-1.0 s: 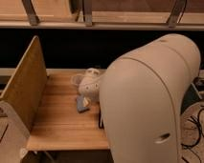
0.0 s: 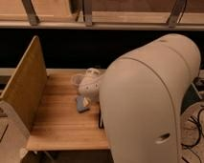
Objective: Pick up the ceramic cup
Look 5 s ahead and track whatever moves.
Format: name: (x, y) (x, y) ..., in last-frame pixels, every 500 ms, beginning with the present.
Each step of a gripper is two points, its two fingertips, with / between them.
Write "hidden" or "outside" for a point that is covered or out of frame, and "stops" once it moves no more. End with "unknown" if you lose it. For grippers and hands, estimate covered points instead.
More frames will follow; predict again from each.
white ceramic cup: (79, 84) (79, 84) (79, 84) (79, 84) (79, 84) (79, 84) (79, 84) (79, 84) (79, 84) (78, 82) (75, 75)
robot's right gripper: (87, 105)/(106, 97) (87, 105)/(106, 97) (84, 101)/(102, 92) (80, 86)/(97, 77) (83, 84)/(101, 76) (85, 78)/(101, 68) (82, 77)/(98, 68) (80, 81)/(95, 71) (80, 84)/(89, 77) (82, 79)/(84, 79) (80, 73)/(81, 72)

